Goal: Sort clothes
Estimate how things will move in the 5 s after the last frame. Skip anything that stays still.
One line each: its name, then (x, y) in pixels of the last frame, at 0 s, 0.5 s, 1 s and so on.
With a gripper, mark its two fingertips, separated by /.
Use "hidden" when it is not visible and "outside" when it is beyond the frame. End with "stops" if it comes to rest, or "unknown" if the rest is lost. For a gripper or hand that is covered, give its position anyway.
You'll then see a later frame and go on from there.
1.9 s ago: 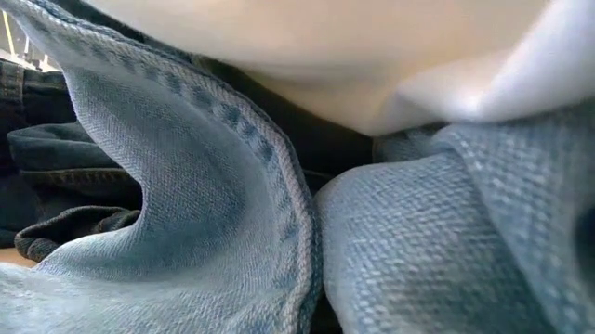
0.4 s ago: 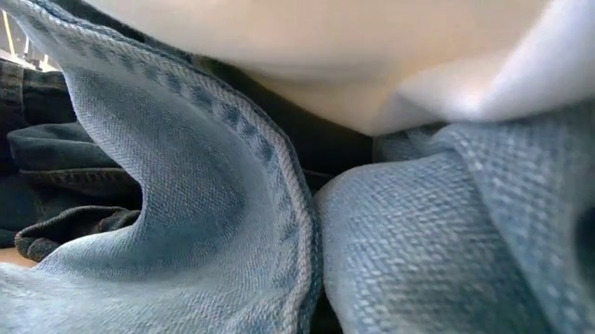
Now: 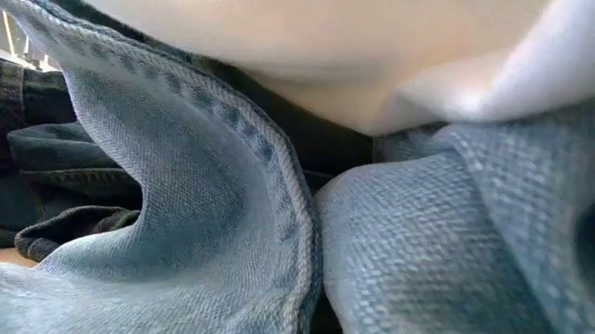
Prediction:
white garment: (409, 51) (409, 51) (409, 51) (409, 51) (409, 51) (409, 51) (436, 68) (470, 90) (504, 111) (515, 130) (525, 148)
light blue jeans: (311, 209) (311, 209) (311, 209) (311, 209) (311, 209) (311, 209) (325, 209) (341, 209) (358, 209) (366, 204) (374, 199)
pink garment: hidden hidden hidden hidden hidden hidden hidden hidden (288, 153) (306, 157) (324, 160)
right gripper: outside outside outside outside outside outside outside outside (483, 60)/(507, 65) (492, 87)/(514, 91) (501, 114)/(521, 116)

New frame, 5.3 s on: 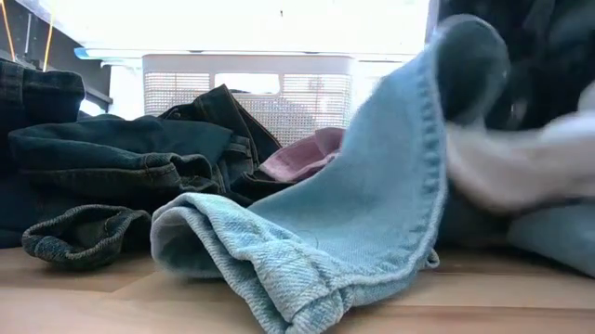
white garment: (532, 160) (544, 122) (358, 17) hidden hidden hidden hidden hidden hidden hidden hidden
light blue jeans: (379, 197) (374, 190) (379, 184) stops
pink garment: (335, 162) (372, 165) (404, 165) stops
left gripper: outside outside outside outside outside (162, 13)/(150, 9) (194, 42)/(188, 28) (194, 53)/(189, 58) (192, 59)/(186, 68) (176, 86)/(170, 92) (164, 106)/(159, 110)
right gripper: (507, 130)/(525, 132) (525, 70)/(541, 70) outside outside (460, 19)/(482, 15) (446, 18)/(471, 21) (444, 32)/(470, 39) (438, 41)/(461, 52) (428, 26)/(449, 39) (384, 34)/(414, 44) (351, 26)/(375, 41)

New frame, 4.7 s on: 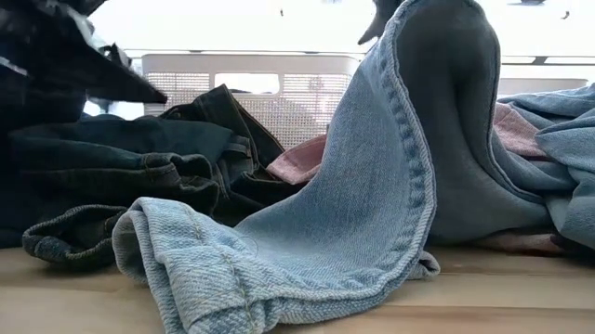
dark blue jeans: (119, 169) (119, 169) (119, 169) (119, 169) (118, 169) (117, 169) (119, 170) (122, 172) (118, 165) (109, 151) (121, 135)
white laundry basket: (249, 136) (249, 136) (258, 130) (259, 129) (250, 135) stops
left gripper: (167, 98)/(162, 102) (162, 111)/(158, 116) (186, 90)/(164, 65) (182, 98)/(171, 85) (177, 85)/(172, 87) (127, 25)/(123, 29) outside outside outside outside outside
right gripper: (358, 44)/(395, 51) (346, 14)/(362, 34) (336, 63)/(341, 89) (307, 59)/(319, 81) (298, 55)/(307, 76) (295, 38)/(303, 62) outside outside outside outside outside

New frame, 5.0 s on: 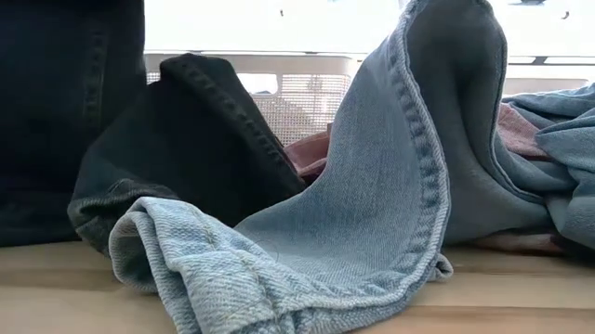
dark blue jeans: (121, 135) (123, 135) (128, 165) (128, 165) (128, 165) (128, 165) (128, 165) (128, 165) (128, 165) (130, 166) (136, 171)
pink garment: (404, 165) (404, 165) (404, 165) (404, 165) (404, 165) (404, 165) (404, 165) (404, 165) (404, 165) (406, 164) (413, 156)
left gripper: outside outside (110, 34)/(104, 38) (96, 59)/(91, 64) (91, 70)/(86, 75) (90, 71)/(84, 77) (85, 80)/(80, 86) (85, 91)/(80, 95) (112, 84)/(99, 89) (112, 121)/(98, 135) (102, 190)/(74, 199)
right gripper: outside outside outside (288, 88)/(311, 93) (286, 65)/(306, 69) (259, 72)/(280, 86) (252, 93)/(274, 103) (266, 29)/(277, 52) outside outside outside

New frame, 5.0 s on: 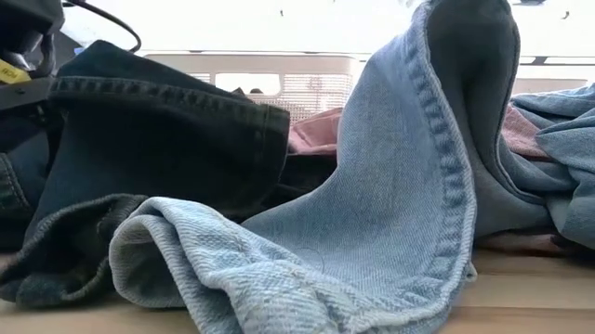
light blue jeans: (390, 191) (428, 209) stops
dark blue jeans: (136, 171) (158, 130) (225, 70) (248, 49) (241, 42) (234, 44) (231, 50) (231, 50) (237, 75) (243, 101) (249, 126)
pink garment: (413, 156) (407, 144) (381, 143) (372, 157) (370, 161) stops
left gripper: (102, 190)/(74, 199) outside outside outside (265, 23)/(246, 23) (263, 27)/(244, 27) (240, 13)/(231, 11) outside outside outside (265, 111)/(246, 116)

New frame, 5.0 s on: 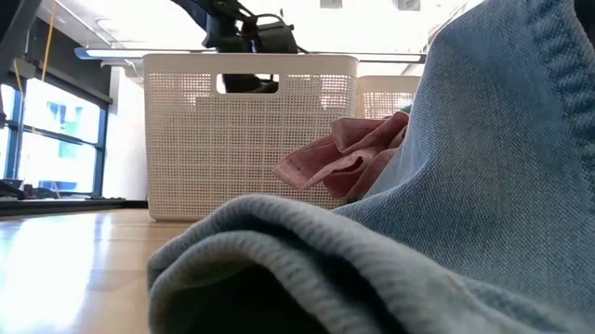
pink garment: (370, 161) (370, 161) (370, 161) (370, 161) (370, 161) (370, 161) (373, 164) (377, 167) (379, 173) stops
teal garment: (414, 156) (414, 156) (414, 156) (414, 156) (414, 156) (414, 156) hidden (405, 52) (410, 33) (402, 41) (395, 71)
left gripper: (265, 111)/(246, 116) (268, 40)/(256, 46) (266, 70)/(254, 75) (265, 91)/(250, 93) (243, 67)/(216, 70) (206, 48)/(157, 55) (191, 20)/(141, 47) (190, 15)/(139, 42) (191, 15)/(139, 41) (192, 16)/(139, 42) (189, 24)/(135, 46)
right gripper: outside outside outside outside outside (404, 102)/(442, 102) (412, 139)/(434, 139) outside outside outside (400, 43)/(411, 43)

